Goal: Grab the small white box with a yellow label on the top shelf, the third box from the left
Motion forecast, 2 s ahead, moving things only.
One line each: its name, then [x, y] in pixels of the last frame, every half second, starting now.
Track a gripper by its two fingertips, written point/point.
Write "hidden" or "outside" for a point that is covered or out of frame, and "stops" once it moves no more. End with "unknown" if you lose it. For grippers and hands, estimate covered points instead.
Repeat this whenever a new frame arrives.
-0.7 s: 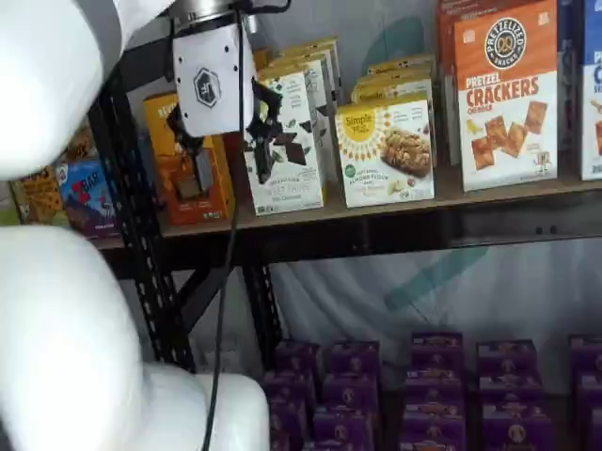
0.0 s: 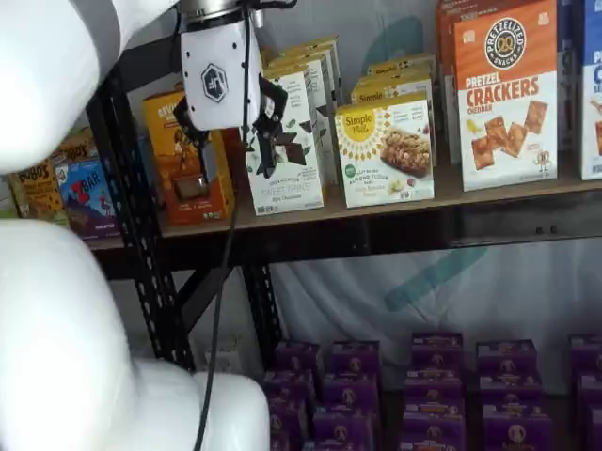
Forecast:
gripper: [213, 177]/[266, 174] [233, 172]/[285, 165] [253, 166]/[305, 156] [268, 161]/[320, 151] [275, 154]/[327, 145]

